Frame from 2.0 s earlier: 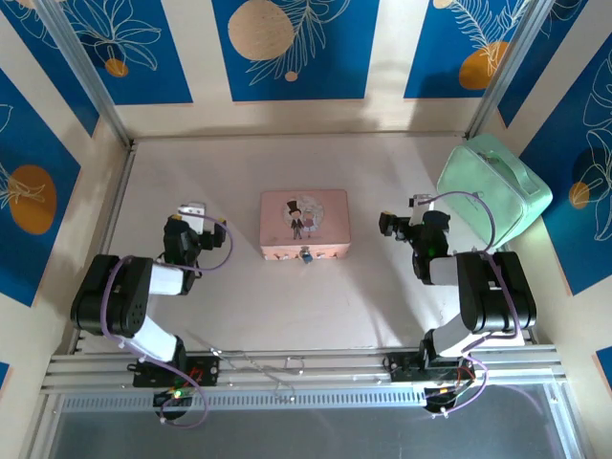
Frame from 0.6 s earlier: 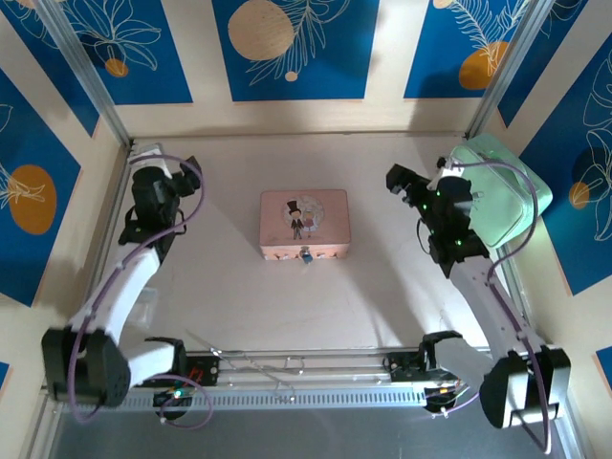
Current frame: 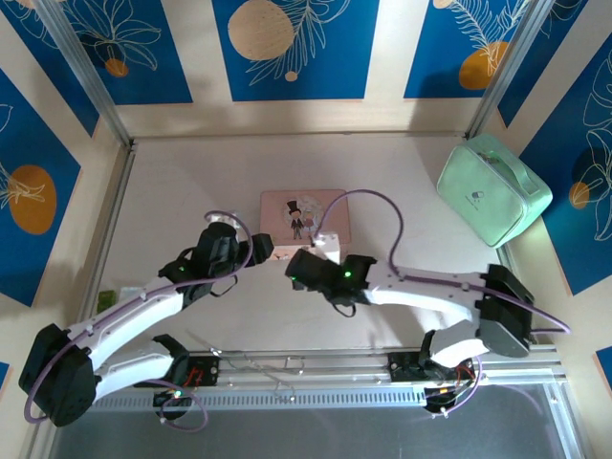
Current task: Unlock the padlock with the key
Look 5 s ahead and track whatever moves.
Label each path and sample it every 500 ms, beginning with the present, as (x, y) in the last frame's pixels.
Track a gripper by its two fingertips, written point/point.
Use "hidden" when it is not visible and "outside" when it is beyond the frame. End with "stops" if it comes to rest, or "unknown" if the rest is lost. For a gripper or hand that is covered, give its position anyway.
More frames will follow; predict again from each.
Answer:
robot's left gripper: (246, 245)/(268, 240) (234, 254)/(251, 247) (249, 260)/(259, 255) (261, 263)/(270, 260) (265, 264)/(273, 261) (266, 269)/(279, 264) (289, 279)/(299, 276) (294, 277)/(303, 276) (297, 276)/(304, 275) (300, 274)/(306, 273) (295, 272)/(301, 271)
robot's right gripper: (302, 272)/(338, 268) (290, 270)/(313, 266) (293, 268)/(313, 264) (294, 264)/(311, 259) (297, 262)/(308, 259) (298, 263)/(304, 262) (300, 269)/(306, 269) (297, 270)/(303, 270) (297, 267)/(302, 267) (294, 265)/(300, 265) (293, 263)/(298, 264)

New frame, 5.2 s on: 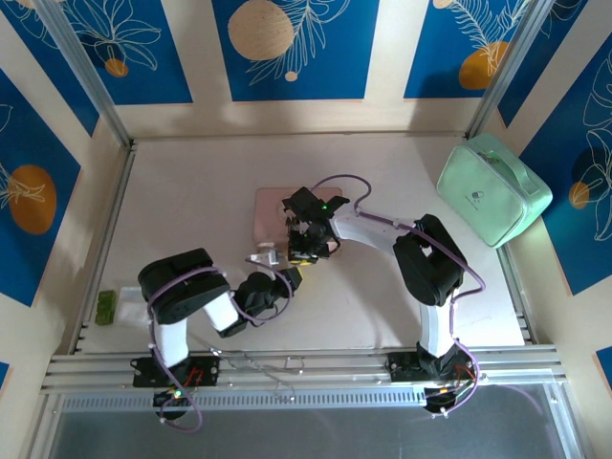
robot's right gripper: (292, 263)/(297, 263) (286, 262)/(303, 265) (287, 250)/(301, 255) (290, 255)/(302, 260) (289, 254)/(299, 257) (290, 258)/(300, 261) stops

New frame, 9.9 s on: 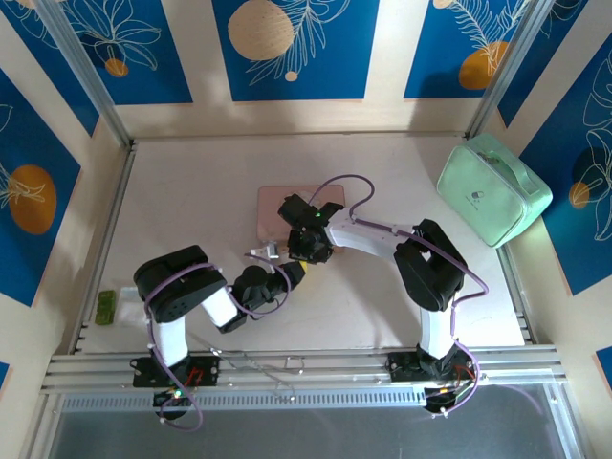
robot's left gripper: (302, 265)/(305, 264) (303, 266)/(303, 266) (295, 269)/(295, 269) (297, 268)/(297, 268) (285, 264)/(313, 273) (240, 261)/(267, 258) (246, 249)/(271, 243) (249, 244)/(269, 236) (250, 245)/(269, 238) stops
robot's right gripper: (295, 260)/(301, 261) (295, 260)/(301, 262) (289, 263)/(295, 265) (292, 263)/(298, 265) (291, 261)/(296, 263) (292, 262)/(297, 264) (293, 263)/(298, 265) (293, 263)/(299, 264) (293, 263)/(300, 264) (294, 269)/(314, 270) (296, 258)/(308, 259)

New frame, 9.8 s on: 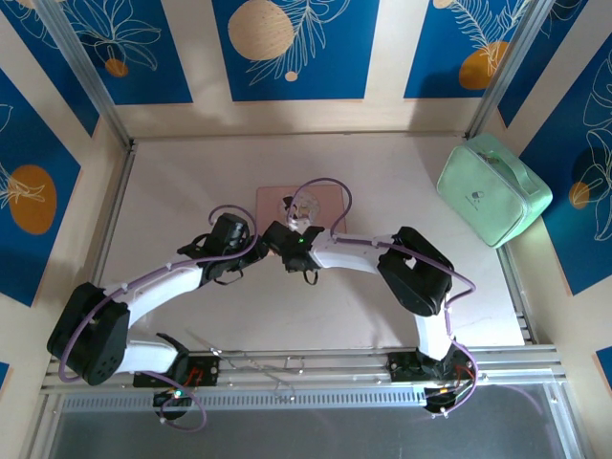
robot's left gripper: (249, 254)/(264, 247) (249, 255)/(264, 247) (249, 254)/(264, 247) (249, 254)/(264, 247) (250, 254)/(264, 247) (250, 254)/(264, 247) (249, 253)/(264, 245) (249, 240)/(266, 231) stops
robot's right gripper: (299, 260)/(304, 259) (302, 260)/(307, 259) (303, 263)/(314, 261) (311, 257)/(312, 257) (299, 259)/(299, 259) (290, 258)/(300, 257) (288, 263)/(307, 255) (288, 263)/(307, 255) (287, 263)/(303, 255) (294, 261)/(301, 258) (305, 259)/(319, 257)

